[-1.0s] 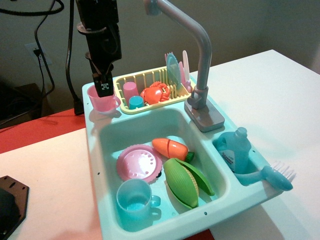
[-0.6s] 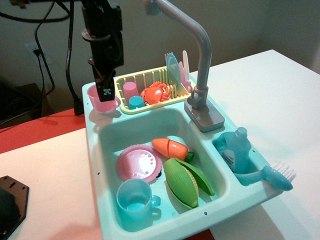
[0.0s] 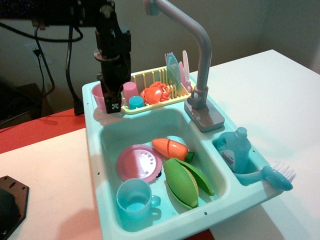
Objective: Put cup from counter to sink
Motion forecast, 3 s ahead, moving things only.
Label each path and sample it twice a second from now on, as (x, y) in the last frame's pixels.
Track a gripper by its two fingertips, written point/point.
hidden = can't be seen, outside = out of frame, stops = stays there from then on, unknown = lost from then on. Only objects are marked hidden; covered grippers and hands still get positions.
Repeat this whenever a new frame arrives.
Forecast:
pink cup: (106, 97) (110, 98) (122, 97) (139, 119) (139, 140) (135, 149) (132, 147)
black robot gripper: (114, 113)/(109, 97) (115, 115)/(112, 106) (125, 116)/(123, 109) (141, 144)/(139, 134) (142, 169)/(141, 157) (136, 176)/(135, 165) (133, 170)/(131, 160)

